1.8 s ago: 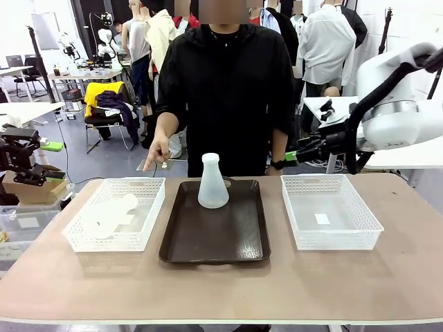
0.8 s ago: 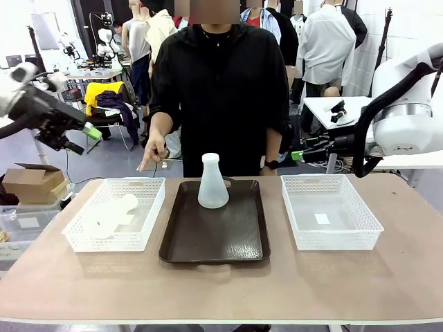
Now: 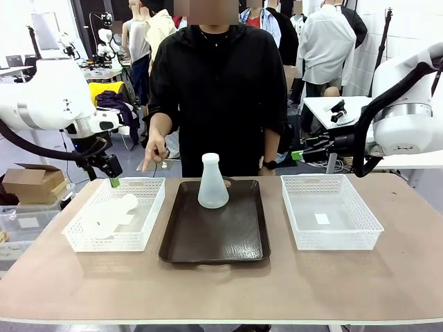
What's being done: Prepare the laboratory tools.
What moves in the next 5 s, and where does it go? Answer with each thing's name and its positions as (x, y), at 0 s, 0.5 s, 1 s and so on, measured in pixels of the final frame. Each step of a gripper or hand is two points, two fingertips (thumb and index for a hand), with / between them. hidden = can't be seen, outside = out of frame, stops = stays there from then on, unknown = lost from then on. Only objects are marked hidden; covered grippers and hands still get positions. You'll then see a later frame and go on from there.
robot's left gripper: (116, 185)/(95, 179) (123, 198)/(106, 191) (132, 200)/(116, 193) (137, 198)/(121, 191) (137, 204)/(120, 197) (136, 208)/(120, 201) (137, 207)/(121, 200) (136, 208)/(126, 203) stops

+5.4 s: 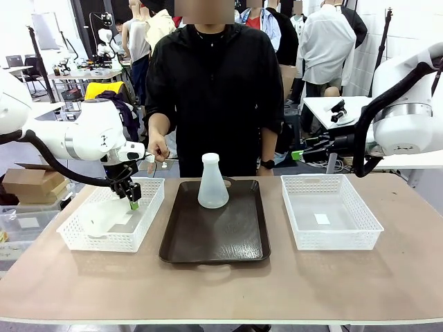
translucent conical flask with white cap: (104, 215) (104, 215) (104, 215) (104, 215) (105, 210) (111, 186) (137, 152) (157, 155) (176, 177) (187, 189) (198, 198)
hand on the left: (165, 157)/(149, 174) (221, 158)/(225, 173) (226, 157)/(227, 172) (228, 156)/(229, 172) (222, 155)/(224, 171) (219, 154)/(222, 170) stops
hand on the right: (256, 183)/(261, 194) (257, 183)/(262, 193) (268, 183)/(273, 193) (270, 183)/(275, 194) (263, 183)/(268, 194) (261, 183)/(266, 194) stops
robot's left gripper: (136, 208)/(126, 203) (136, 208)/(126, 203) (136, 208)/(126, 203) (136, 208)/(126, 203) (136, 207)/(126, 202) (142, 178)/(133, 172) (166, 134)/(161, 126) (168, 142)/(174, 130) (180, 161)/(189, 153) (210, 173)/(217, 165) (218, 187)/(224, 178)

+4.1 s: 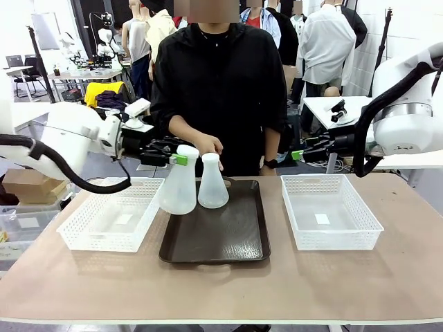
translucent conical flask with white cap: (179, 182) (189, 191) (200, 200) (210, 210) (210, 213) (208, 216) stops
robot's left gripper: (187, 162)/(195, 154) (213, 177)/(220, 169) (218, 188)/(224, 178) (219, 190)/(223, 181) (216, 192)/(221, 180) (209, 197)/(217, 181) (203, 203)/(212, 189) (192, 204)/(202, 191) stops

